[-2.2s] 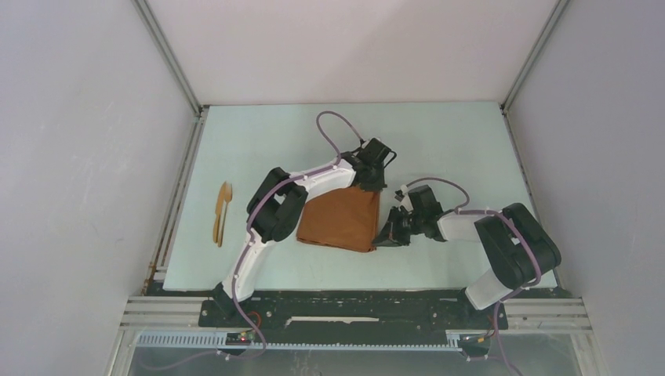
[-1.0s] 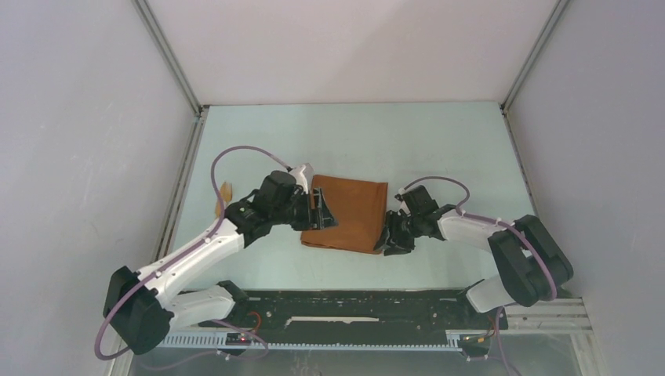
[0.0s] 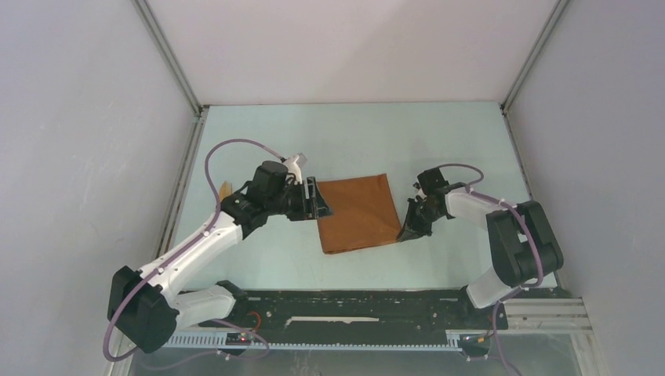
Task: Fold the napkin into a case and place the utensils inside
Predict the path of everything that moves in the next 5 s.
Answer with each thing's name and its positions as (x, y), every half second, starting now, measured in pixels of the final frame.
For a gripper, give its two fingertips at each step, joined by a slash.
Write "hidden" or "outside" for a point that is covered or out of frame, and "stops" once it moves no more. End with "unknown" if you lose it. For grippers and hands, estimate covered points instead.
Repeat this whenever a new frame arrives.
robot's left gripper: (318, 213)/(332, 212) (325, 218)/(339, 215) (341, 201)/(352, 194) (329, 202)/(340, 196) (325, 203)/(337, 196) (328, 199)/(337, 192) (321, 204)/(332, 195) (305, 186)/(318, 180) (263, 208)/(279, 199) stops
robot's right gripper: (400, 239)/(400, 239) (411, 230)/(411, 230) (417, 211)/(435, 213) (387, 199)/(400, 206) (397, 198)/(411, 207) (356, 161)/(363, 171) (370, 154)/(374, 166) (362, 178)/(383, 174) (357, 253)/(368, 244) stops

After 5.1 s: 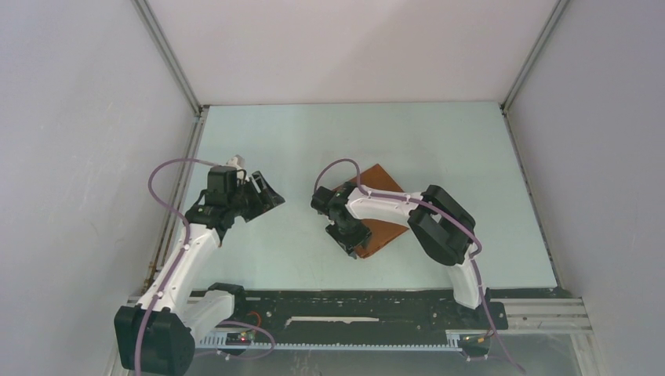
brown cloth napkin: (371, 211) (371, 211) (371, 209) (373, 206) (376, 205) (377, 205) (377, 205) (378, 204) (384, 200) (389, 196) (392, 195)
robot's left gripper: (267, 208)/(282, 200) (267, 210)/(283, 201) (291, 228)/(304, 212) (317, 220)/(324, 202) (323, 208)/(327, 197) (325, 202)/(327, 198) (323, 207)/(327, 199) (326, 199)/(326, 199) (336, 186)/(336, 186) (346, 176)/(346, 176) (362, 169)/(362, 169)
robot's right gripper: (356, 255)/(365, 248) (362, 249)/(362, 249) (363, 248)/(363, 248) (367, 238)/(367, 238) (374, 234)/(374, 234) (374, 234)/(374, 234) (375, 233)/(375, 233) (375, 233)/(375, 233) (386, 225)/(386, 225) (393, 220)/(393, 220) (402, 219)/(402, 219)

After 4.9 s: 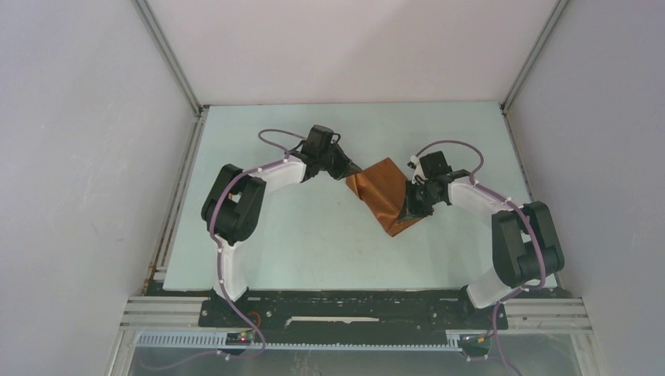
robot's left gripper: (360, 169)/(360, 169) (364, 170)/(364, 170) (368, 170)/(368, 170) (368, 172)/(368, 172) (370, 172)/(370, 172) (370, 172)/(370, 172) (370, 172)/(370, 172) (369, 172)/(375, 167) (360, 157)/(361, 156) (363, 173)/(363, 173) (364, 175)/(364, 175)
robot's right gripper: (400, 219)/(400, 219) (403, 219)/(403, 219) (404, 220)/(404, 220) (405, 220)/(405, 220) (405, 220)/(405, 220) (411, 212)/(421, 212) (390, 213)/(395, 214) (398, 213)/(401, 214) (399, 213)/(401, 214) (399, 213)/(401, 214) (380, 191)/(385, 192)

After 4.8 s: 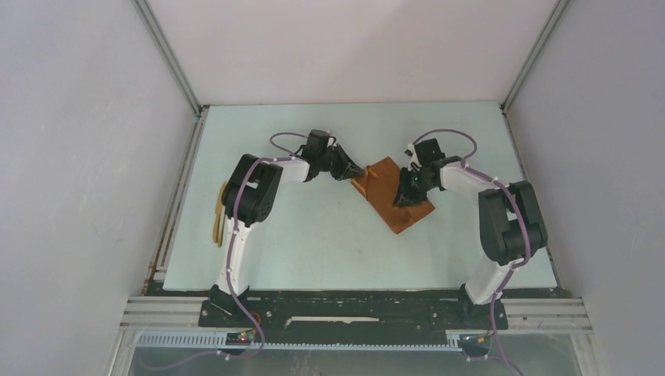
robot's left gripper: (364, 173)/(364, 173) (365, 174)/(365, 174) (364, 174)/(366, 172) (372, 163)/(373, 162) (373, 170)/(374, 168) (369, 159)/(376, 151) (372, 198)/(380, 193) (402, 223)/(409, 221) (400, 221)/(407, 219) (399, 215)/(406, 213) (386, 224)/(405, 226)
robot's right gripper: (393, 205)/(397, 206) (358, 186)/(361, 188) (362, 188)/(364, 190) (363, 186)/(364, 187) (364, 190)/(366, 192) (393, 178)/(402, 182) (407, 203)/(417, 207) (428, 193)/(440, 202) (425, 197)/(432, 203) (422, 210)/(423, 211) (417, 212)/(427, 221)

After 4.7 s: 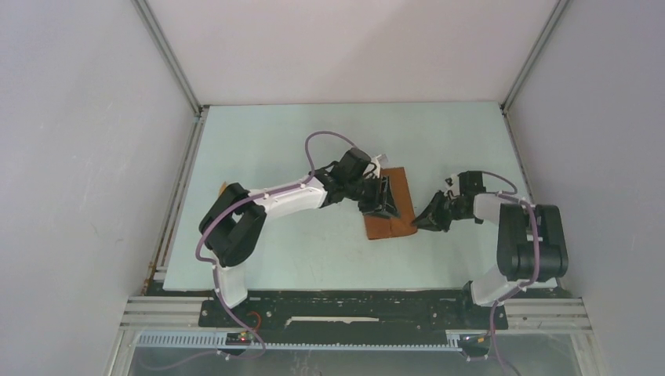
robot's left gripper: (390, 218)/(400, 217) (403, 222)/(421, 226) (399, 230)/(416, 235) (398, 228)/(415, 234) (405, 234)/(410, 236) (397, 239)/(397, 239) (389, 235)/(389, 235) (387, 233)/(387, 233) (386, 231)/(386, 231) (386, 230)/(386, 230) (389, 232)/(398, 233)
robot's right gripper: (411, 223)/(413, 225) (438, 208)/(448, 220) (443, 206)/(453, 218) (439, 206)/(450, 217) (434, 206)/(446, 218) (419, 201)/(429, 217) (398, 198)/(406, 213) (405, 194)/(411, 208) (414, 200)/(417, 207) (401, 196)/(403, 201) (401, 197)/(401, 197)

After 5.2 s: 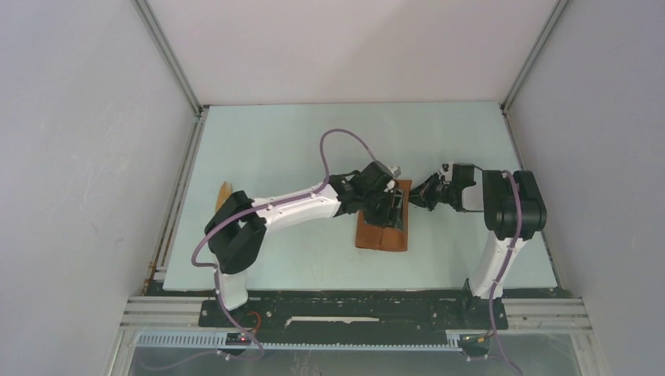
brown cloth napkin: (382, 215) (382, 215) (382, 214) (381, 213) (380, 214) (379, 214) (379, 214) (374, 213) (371, 212) stops
robot's left gripper: (386, 226)/(403, 228) (394, 184)/(394, 184) (386, 187)/(386, 187) (384, 185)/(384, 185) (380, 189)/(395, 187) (386, 222)/(409, 225) (393, 238)/(415, 245) (393, 239)/(394, 239) (379, 232)/(379, 232) stops
robot's right gripper: (401, 196)/(401, 196) (399, 196)/(399, 196) (400, 196)/(400, 196) (406, 191)/(406, 191) (400, 194)/(400, 194) (424, 195)/(430, 203) (419, 211)/(428, 220) (412, 208)/(421, 220) (398, 198)/(403, 211) (394, 193)/(398, 205) (403, 199)/(407, 207)

